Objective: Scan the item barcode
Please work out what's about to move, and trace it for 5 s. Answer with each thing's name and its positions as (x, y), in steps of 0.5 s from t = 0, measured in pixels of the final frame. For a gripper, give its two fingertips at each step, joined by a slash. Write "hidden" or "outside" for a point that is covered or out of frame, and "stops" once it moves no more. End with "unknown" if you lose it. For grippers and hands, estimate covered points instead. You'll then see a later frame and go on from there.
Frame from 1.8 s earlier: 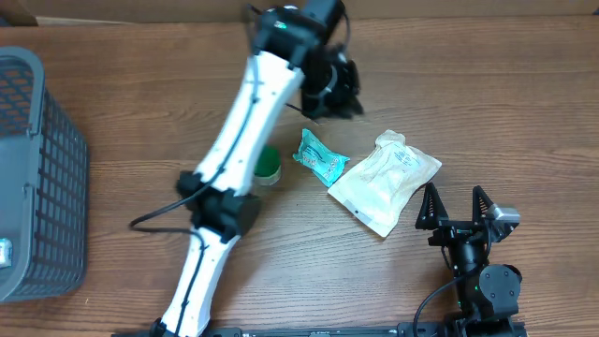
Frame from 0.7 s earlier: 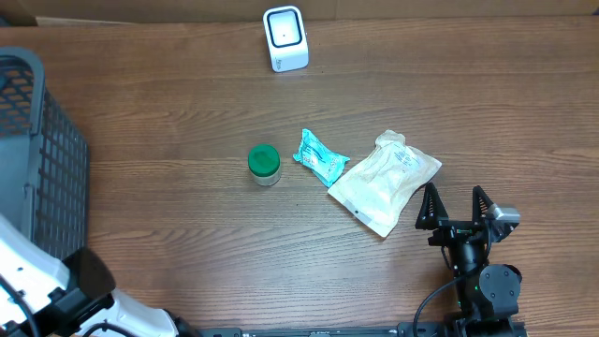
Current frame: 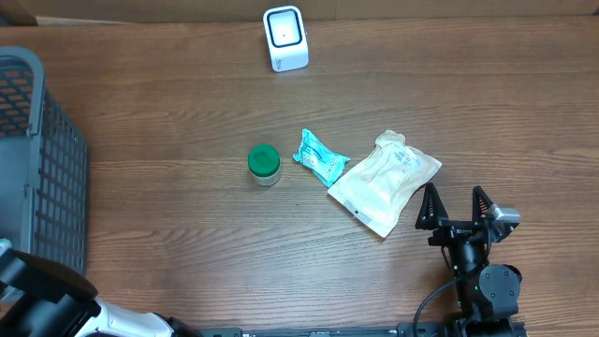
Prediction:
small orange and white pack: hidden hidden hidden hidden (6, 37) (219, 97) (302, 156) (299, 214) (297, 226) stops
robot's left gripper: outside outside outside outside outside (229, 106)/(230, 106) (307, 163)/(308, 163) (293, 163)/(309, 165) (170, 83)/(188, 77) outside outside/(3, 193)

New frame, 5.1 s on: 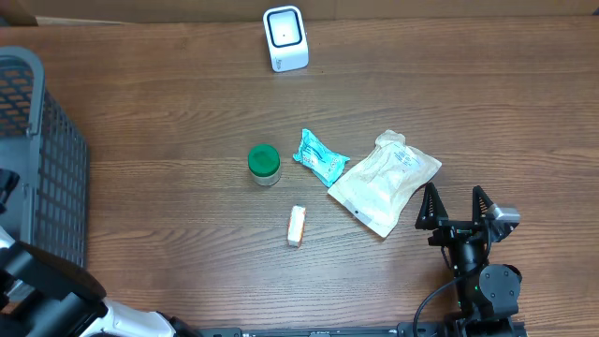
small teal tissue pack: hidden hidden hidden hidden hidden hidden (182, 113) hidden hidden (307, 193) (307, 193)
robot's left gripper: outside/(6, 199) outside/(8, 219) outside/(2, 248) (6, 238)/(6, 238) outside (49, 94)/(50, 94) (233, 159)/(234, 159) (293, 194)/(294, 194) (287, 175)/(311, 190) (311, 154)/(311, 154) (336, 162)/(337, 162)

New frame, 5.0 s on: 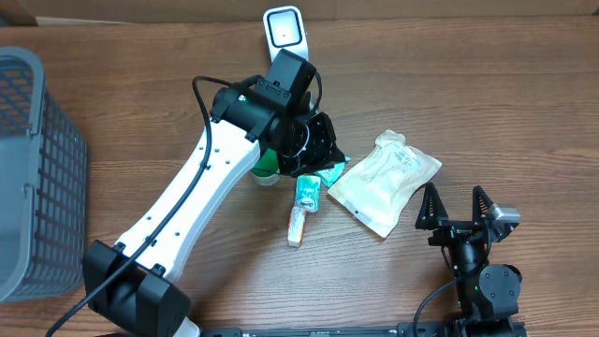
robot's left gripper: (336, 162)/(337, 162) (330, 182)/(331, 182) (313, 188)/(314, 188) (285, 188)/(286, 188) (250, 176)/(250, 176) (249, 159)/(249, 159) (194, 147)/(194, 147) (147, 153)/(147, 153) (139, 161)/(139, 161) (143, 160)/(149, 158) (137, 161)/(161, 154)

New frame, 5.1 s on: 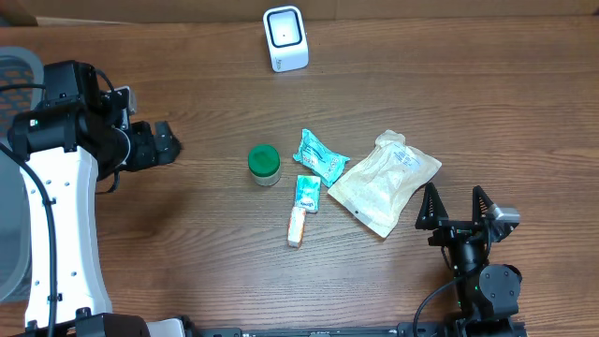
robot's left gripper: (125, 164)/(173, 150) (151, 159)/(151, 159) (173, 153)/(173, 153) (211, 137)/(211, 137) (214, 135)/(214, 135) (212, 136)/(212, 136) (191, 143)/(192, 143) (96, 178)/(141, 146) (86, 165)/(134, 138) stops
robot's right gripper: (428, 185)/(472, 187) (428, 185)/(472, 187) (428, 185)/(472, 187) (428, 185)/(472, 187) (428, 185)/(472, 187) (428, 185)/(472, 187) (428, 185)/(472, 187) (428, 185)/(472, 187) (428, 185)/(472, 187) (423, 187)/(467, 186) (404, 202)/(446, 191)

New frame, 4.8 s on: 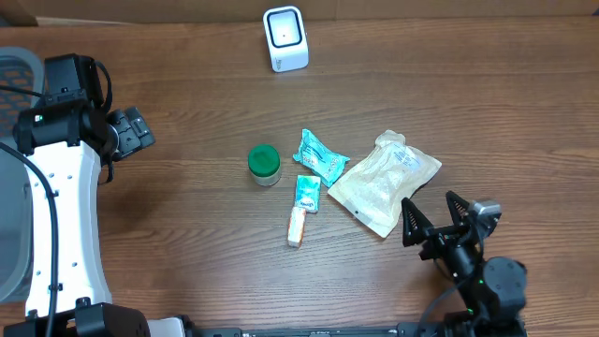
beige snack pouch: (385, 183) (385, 183) (385, 183) (385, 183) (385, 183) (385, 183) (385, 183) (374, 175) (375, 182) (419, 178) (425, 204)
robot's right gripper: (403, 201)/(445, 193) (386, 195)/(424, 193) (399, 186)/(420, 197) (410, 195)/(410, 195) (420, 193)/(420, 193) (432, 196)/(446, 213) (398, 187)/(414, 202) (380, 177)/(387, 184) (385, 188)/(385, 188) (431, 170)/(431, 170) (432, 194)/(432, 194)

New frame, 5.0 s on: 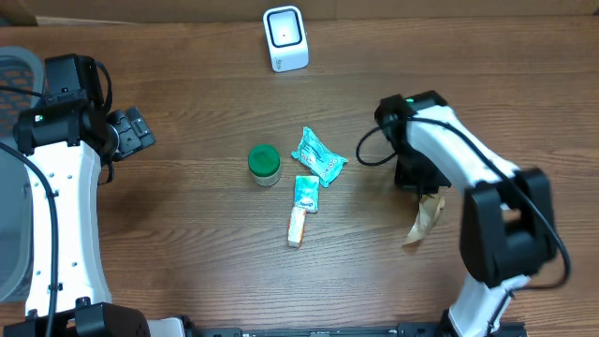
small orange and white pack: (297, 226) (297, 226) (297, 226) (297, 226) (296, 226) (296, 227) (273, 242) (269, 247) stops
small teal tissue pack: (306, 193) (306, 193) (306, 193) (306, 193) (301, 192) (292, 190) (266, 202) (248, 201) (243, 202) stops
beige snack pouch: (425, 204) (398, 188) (398, 188) (398, 188) (379, 185) (343, 179) (310, 184) (293, 184) (290, 187) (301, 159) (309, 137)
crinkled teal wipes packet: (319, 156) (319, 156) (319, 156) (319, 156) (311, 153) (296, 147) (288, 142) stops
green-lidded jar: (264, 164) (264, 164) (264, 164) (264, 164) (264, 164) (264, 164) (263, 164) (249, 164) (243, 165) stops
robot's right gripper: (432, 194)/(432, 194) (356, 184)/(388, 181) (378, 152)/(406, 158) (420, 167)/(441, 182) (398, 172)/(413, 184) (356, 171)/(366, 177) (318, 170)/(326, 172) (293, 173)/(301, 175) (297, 177)/(301, 179) (311, 152)/(311, 152) (322, 133)/(322, 133)

